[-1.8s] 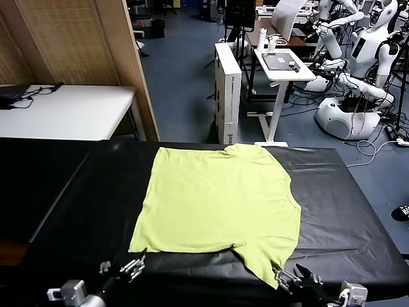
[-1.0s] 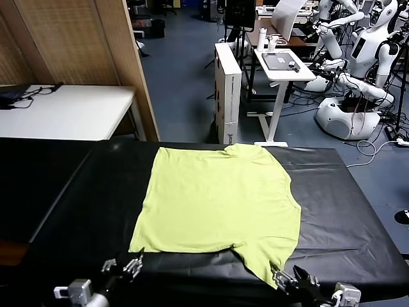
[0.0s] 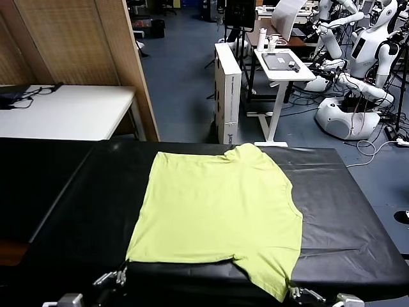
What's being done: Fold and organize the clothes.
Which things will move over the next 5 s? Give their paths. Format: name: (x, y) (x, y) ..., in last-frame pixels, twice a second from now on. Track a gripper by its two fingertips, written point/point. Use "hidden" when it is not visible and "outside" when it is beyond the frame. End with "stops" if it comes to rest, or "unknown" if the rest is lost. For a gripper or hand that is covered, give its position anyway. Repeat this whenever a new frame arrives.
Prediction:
lime green t-shirt: (219, 212) (218, 212) (217, 199) (216, 192) (216, 190) stops
robot's left gripper: (126, 261)/(129, 260) (124, 244)/(126, 243) (128, 221)/(131, 221) (131, 212)/(133, 212) (132, 208)/(135, 208) (134, 207)/(138, 207) (126, 203)/(150, 202) (128, 202)/(151, 201) (131, 205)/(144, 204) (142, 217)/(144, 217) (143, 219)/(145, 219)
robot's right gripper: (287, 250)/(285, 250) (286, 220)/(283, 220) (282, 200)/(280, 200) (276, 191)/(274, 191) (277, 187)/(275, 187) (280, 188)/(278, 188) (284, 186)/(280, 186) (295, 190)/(273, 191) (303, 211)/(279, 215) (296, 219)/(288, 221) (295, 222)/(293, 222)

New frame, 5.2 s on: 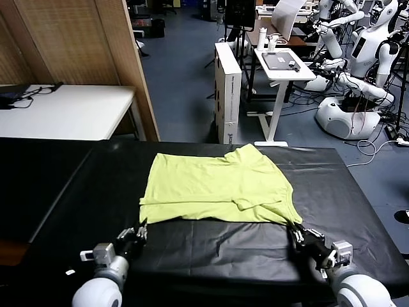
lime green t-shirt: (218, 188) (213, 201) (211, 208) (210, 211) stops
robot's left gripper: (142, 219)/(145, 219) (116, 228)/(142, 228) (108, 250)/(135, 252) (102, 250)/(131, 251) (97, 214)/(124, 210) (126, 185)/(148, 181) (135, 175)/(155, 173) (142, 167)/(149, 166) (143, 169)/(146, 169) (144, 173)/(147, 173) (145, 174)/(148, 174)
robot's right gripper: (298, 229)/(296, 229) (296, 251)/(293, 251) (308, 260)/(281, 266) (305, 219)/(278, 225) (294, 181)/(273, 183) (282, 174)/(263, 176) (276, 168)/(257, 171) (274, 168)/(255, 171) (270, 168)/(255, 171) (261, 174)/(259, 174) (259, 167)/(257, 168)

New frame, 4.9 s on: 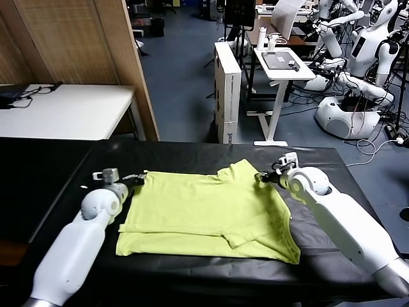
lime green t-shirt: (208, 214) (209, 212) (210, 212) (209, 219) (209, 224) (210, 227) (210, 227) (210, 227) (210, 227) (209, 226) (209, 222)
robot's left gripper: (145, 174)/(147, 174) (145, 172)/(147, 172) (140, 170)/(142, 170) (131, 184)/(139, 184) (121, 208)/(144, 210) (119, 226)/(142, 227) (114, 213)/(138, 212) (136, 202)/(139, 201) (137, 201)/(144, 201) (131, 203)/(153, 202) (127, 200)/(149, 198)
robot's right gripper: (259, 171)/(258, 171) (261, 159)/(260, 159) (273, 169)/(271, 169) (278, 203)/(276, 204) (284, 219)/(269, 226) (286, 217)/(264, 227) (297, 201)/(274, 205) (296, 201)/(278, 200) (286, 201)/(283, 201) (292, 198)/(278, 197) (295, 190)/(273, 188)

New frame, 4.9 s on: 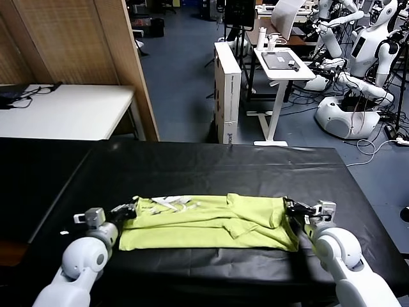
lime green t-shirt: (209, 222) (209, 222) (209, 222) (209, 222) (209, 222) (210, 222) (195, 223) (201, 222) (208, 222) (212, 222) (214, 223)
robot's left gripper: (127, 200)/(149, 198) (120, 197)/(143, 196) (114, 219)/(135, 215) (130, 224)/(132, 223) (137, 225)/(139, 224) (140, 227)/(142, 227) (122, 221)/(124, 220) (118, 209)/(121, 208) (180, 211)/(182, 211) (223, 210)/(225, 209) (226, 215)/(240, 213)
robot's right gripper: (295, 193)/(274, 191) (301, 185)/(278, 186) (305, 191)/(281, 192) (304, 195)/(280, 197) (302, 193)/(278, 195) (300, 193)/(275, 195) (302, 194)/(278, 195) (311, 200)/(286, 202) (329, 219)/(301, 220) (332, 223)/(304, 224) (327, 225)/(299, 227)

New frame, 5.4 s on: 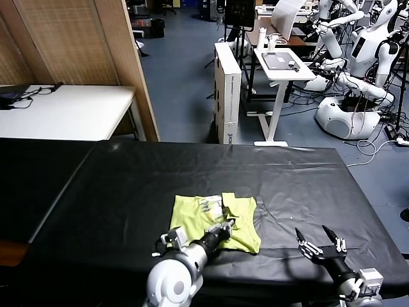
robot's left gripper: (225, 220)/(246, 216) (227, 222)/(248, 218) (219, 217)/(240, 212) (178, 205)/(198, 198) (167, 209)/(187, 201) (167, 211)/(186, 203) (164, 213)/(184, 204) (157, 214)/(177, 205) (148, 219)/(168, 211) stops
robot's right gripper: (323, 225)/(296, 227) (317, 222)/(290, 226) (285, 217)/(261, 227) (241, 240)/(239, 242) (238, 243)/(235, 246) (263, 235)/(241, 251) (267, 231)/(245, 246) (264, 200)/(242, 215) (242, 188)/(223, 203) (249, 190)/(230, 206) (281, 183)/(260, 196)

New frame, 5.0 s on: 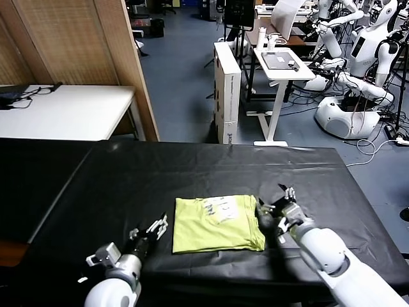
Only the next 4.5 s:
lime green t-shirt: (217, 224) (217, 224) (217, 224) (218, 224) (218, 224) (179, 218) (148, 210) (150, 202) (184, 209) (191, 212)
robot's left gripper: (146, 220)/(167, 212) (150, 215)/(172, 209) (171, 218)/(193, 214) (179, 217)/(185, 216) (184, 221)/(186, 221) (154, 205)/(157, 204) (123, 189)/(125, 189) (134, 175)/(136, 175) (207, 193)/(209, 192) (188, 195)/(210, 195)
robot's right gripper: (281, 183)/(260, 196) (295, 177)/(270, 186) (297, 182)/(273, 191) (294, 182)/(269, 191) (292, 181)/(268, 191) (293, 183)/(268, 192) (288, 186)/(264, 194) (287, 190)/(263, 198) (278, 195)/(254, 201) (251, 205)/(229, 209)

